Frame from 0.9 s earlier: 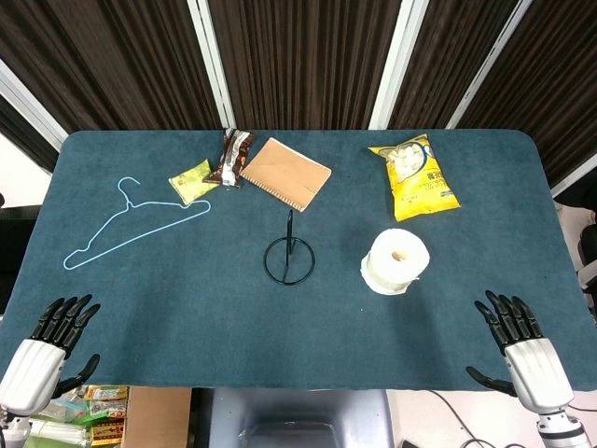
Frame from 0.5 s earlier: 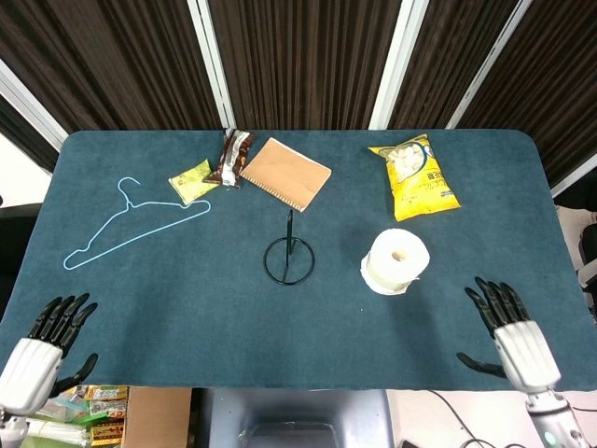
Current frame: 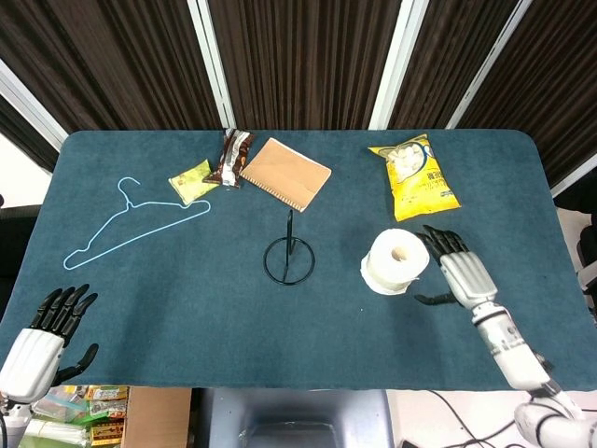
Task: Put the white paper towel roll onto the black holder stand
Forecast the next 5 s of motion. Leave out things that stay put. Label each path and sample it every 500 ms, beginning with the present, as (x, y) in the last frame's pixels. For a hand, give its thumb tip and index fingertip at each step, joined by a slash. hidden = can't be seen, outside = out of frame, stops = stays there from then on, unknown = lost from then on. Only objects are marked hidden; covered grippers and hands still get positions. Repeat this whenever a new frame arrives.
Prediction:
white paper towel roll: (395, 262) (395, 262) (393, 263) (390, 254) (373, 237) (320, 212) (286, 209) (287, 207) (292, 204) (297, 206) (298, 216)
right robot hand: (415, 297)/(417, 233) (406, 283)/(408, 222) (401, 285)/(402, 229) (398, 280)/(402, 223) (385, 269)/(394, 203) (334, 248)/(340, 172) (298, 246)/(303, 168) (299, 244)/(304, 166) (304, 242)/(310, 164) (308, 243)/(314, 166) (307, 249)/(313, 178)

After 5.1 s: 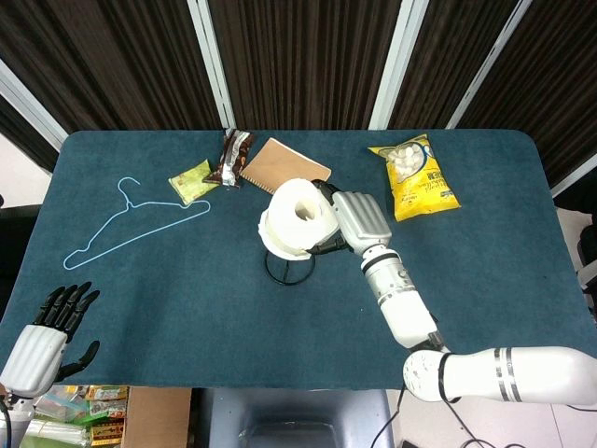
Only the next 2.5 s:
white paper towel roll: (298, 218) (304, 229) (307, 233) (298, 245) stops
right robot hand: (307, 250)/(312, 181) (312, 257)/(317, 194) (314, 259)/(321, 199) (320, 250)/(325, 193) (386, 296)/(384, 231) (465, 347)/(480, 281)

